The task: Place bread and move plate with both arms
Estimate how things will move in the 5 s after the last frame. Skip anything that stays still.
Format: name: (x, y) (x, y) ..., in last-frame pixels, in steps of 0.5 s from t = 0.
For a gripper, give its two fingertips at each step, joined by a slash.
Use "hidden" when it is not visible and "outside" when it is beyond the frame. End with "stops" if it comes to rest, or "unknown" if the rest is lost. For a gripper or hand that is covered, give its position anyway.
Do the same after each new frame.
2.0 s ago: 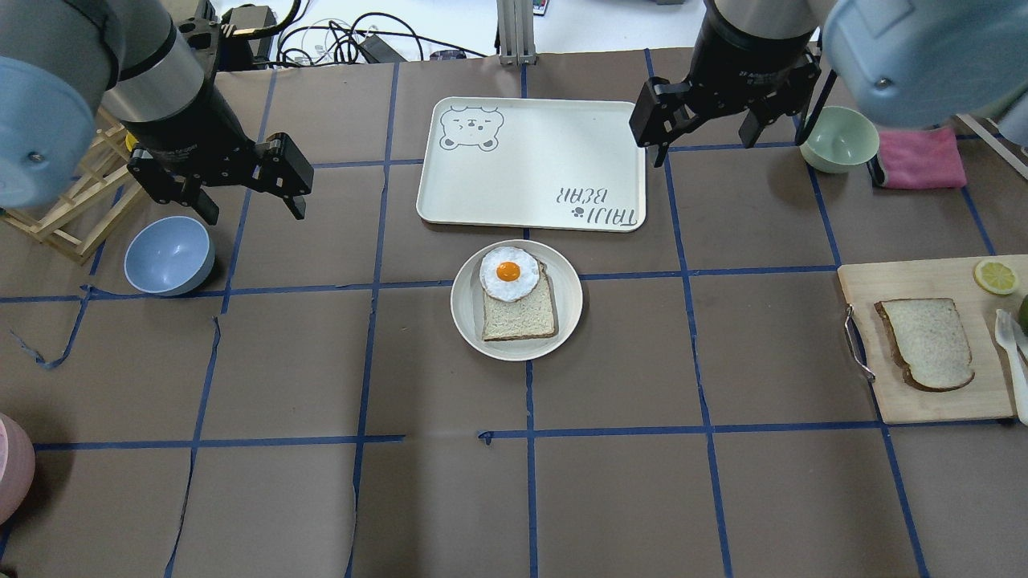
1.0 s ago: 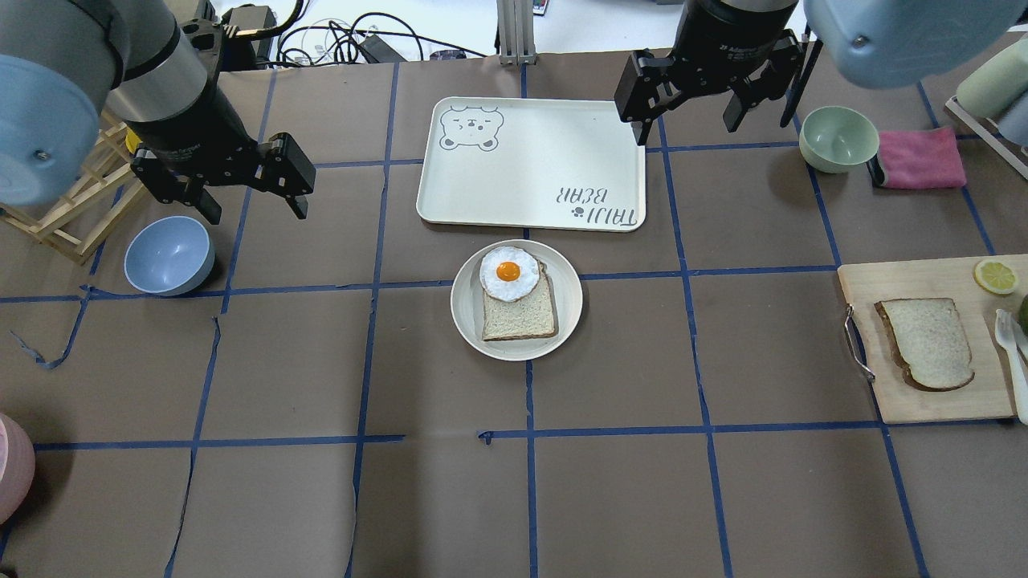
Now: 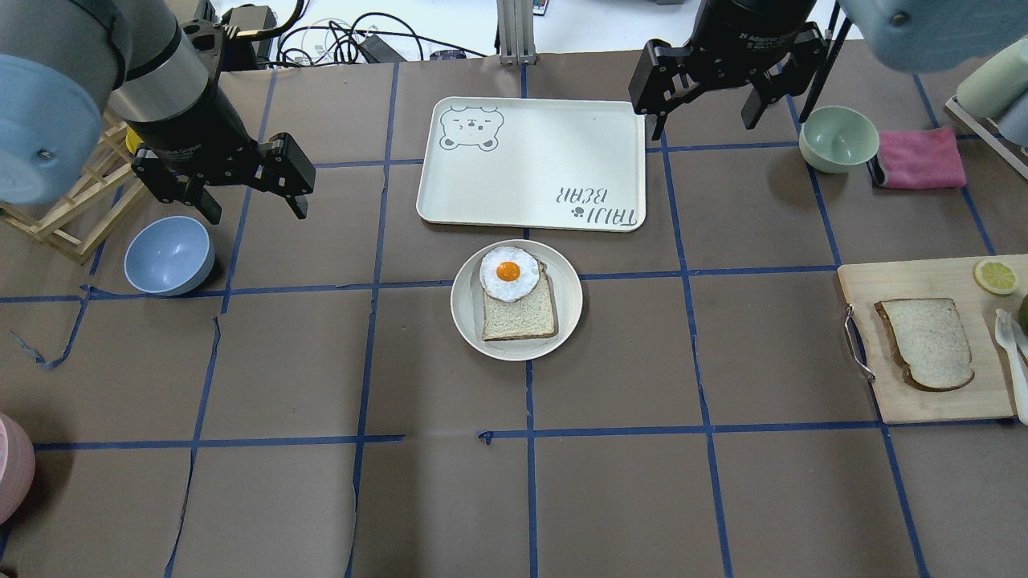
bread slice with dark crust: (925, 342) (925, 342) (925, 342) (925, 342) (925, 342) (925, 342) (925, 342) (925, 342) (925, 342) (930, 342) (910, 315)
robot's right gripper: (656, 131)/(743, 122) (655, 138)/(742, 131) (662, 143)/(748, 134) (772, 199)/(853, 194) (847, 249)/(918, 241) (861, 305)/(925, 298) (874, 335)/(915, 331) (877, 342)/(909, 339) (892, 345)/(896, 345) (900, 340)/(902, 340) (895, 301)/(897, 300)

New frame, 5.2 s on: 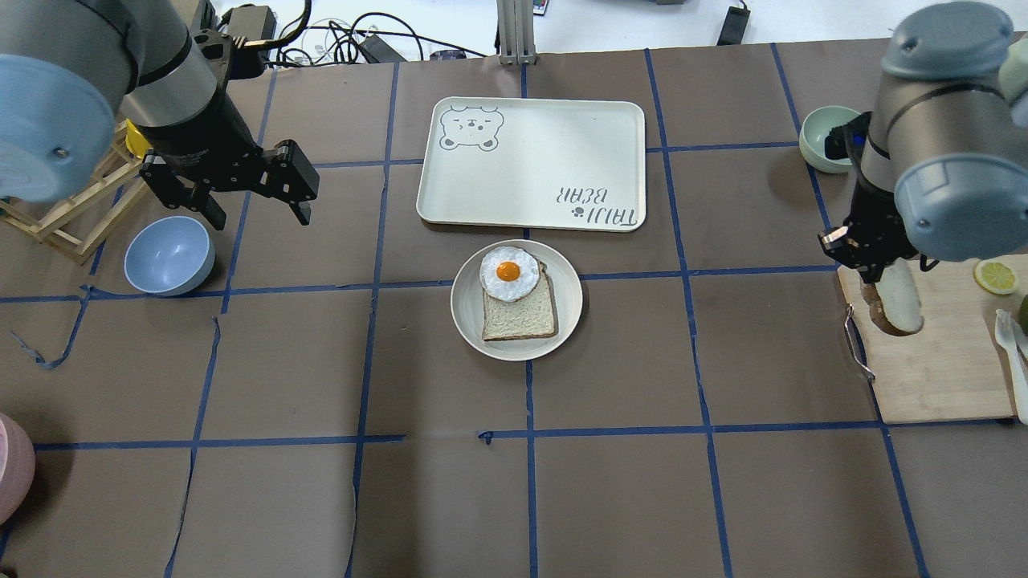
bread slice with dark crust: (893, 295) (728, 296) (563, 297) (538, 294) (528, 295) (518, 296) stops
robot's left gripper: (225, 224)/(303, 219) (225, 225)/(303, 220) (225, 225)/(303, 220) (225, 227)/(304, 222) (226, 231)/(304, 227) (227, 233)/(305, 228) (230, 235)/(307, 230) (238, 244)/(314, 237) (277, 266)/(348, 252) (343, 288)/(407, 272) (397, 296)/(444, 284)
robot's right gripper: (865, 278)/(867, 278) (654, 275)/(656, 275) (533, 274)/(534, 274) (516, 276)/(517, 276) (503, 285)/(505, 285) (473, 274)/(513, 277) (515, 226)/(579, 226) (639, 195)/(715, 187) (675, 141)/(759, 129) (675, 138)/(759, 126) (676, 150)/(759, 136)

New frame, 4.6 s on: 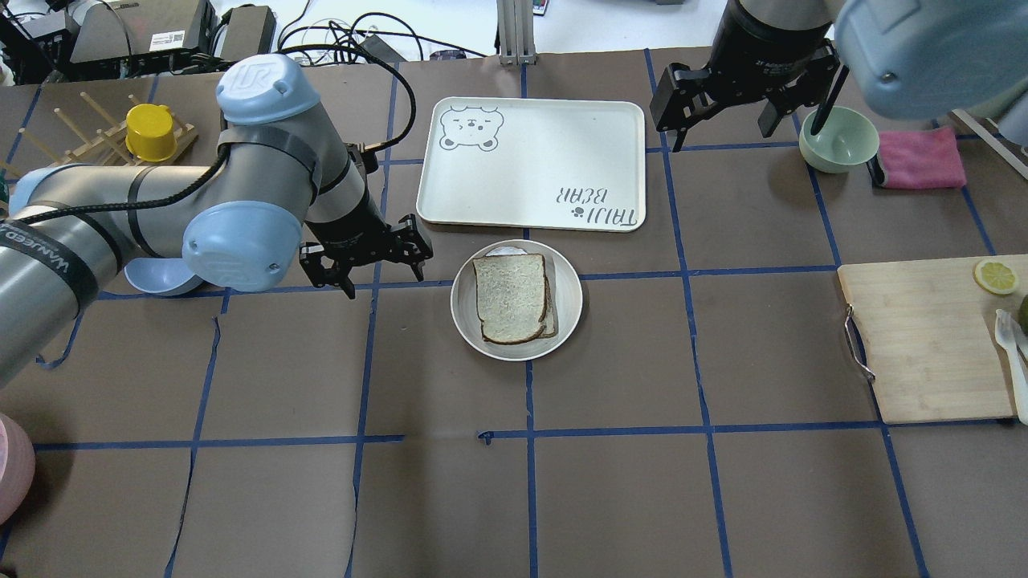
bread slice with dark crust: (511, 297) (511, 297) (511, 297) (511, 297) (512, 295) (512, 281) (507, 248) (498, 210) (510, 176) (522, 145) (527, 149)
round white plate: (516, 299) (516, 299) (516, 299) (516, 299) (517, 298) (516, 284) (507, 251) (498, 215) (511, 179) (524, 146) (528, 150)
square bread slice: (519, 302) (519, 302) (519, 302) (519, 302) (519, 300) (518, 286) (511, 253) (501, 216) (515, 181) (527, 148) (532, 151)
robot's left gripper: (355, 292)/(416, 276) (406, 295)/(448, 285) (425, 297)/(463, 292) (435, 305)/(470, 302) (444, 305)/(465, 304) (457, 282)/(461, 281) (442, 249)/(445, 249) (426, 205)/(429, 204) (447, 150)/(450, 150) (466, 146)/(469, 146) (456, 153)/(487, 146)

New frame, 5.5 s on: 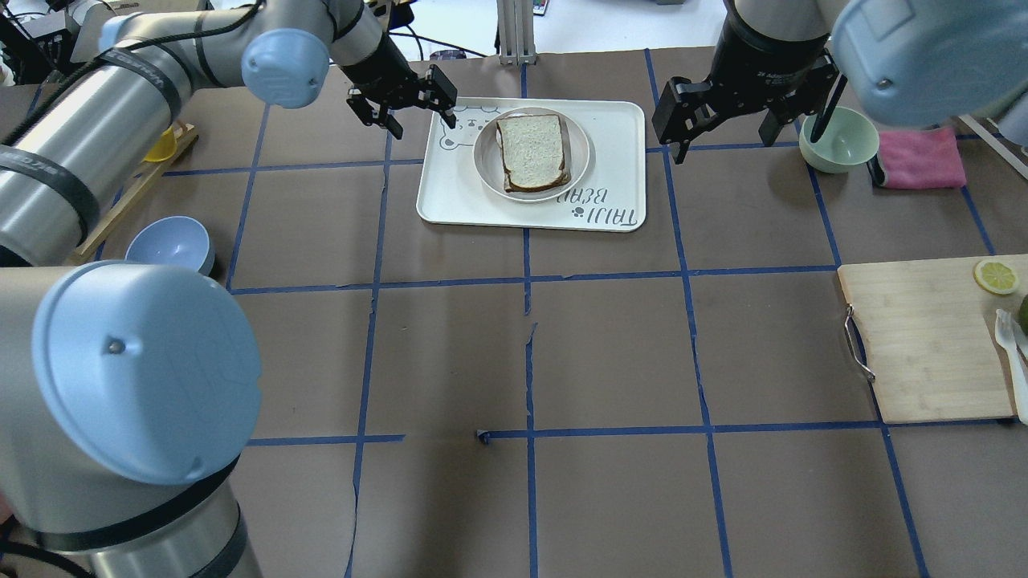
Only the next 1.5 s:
robot's left gripper: (400, 134)/(449, 124) (308, 137)/(369, 130) (239, 180)/(311, 178) (214, 206)/(293, 203)

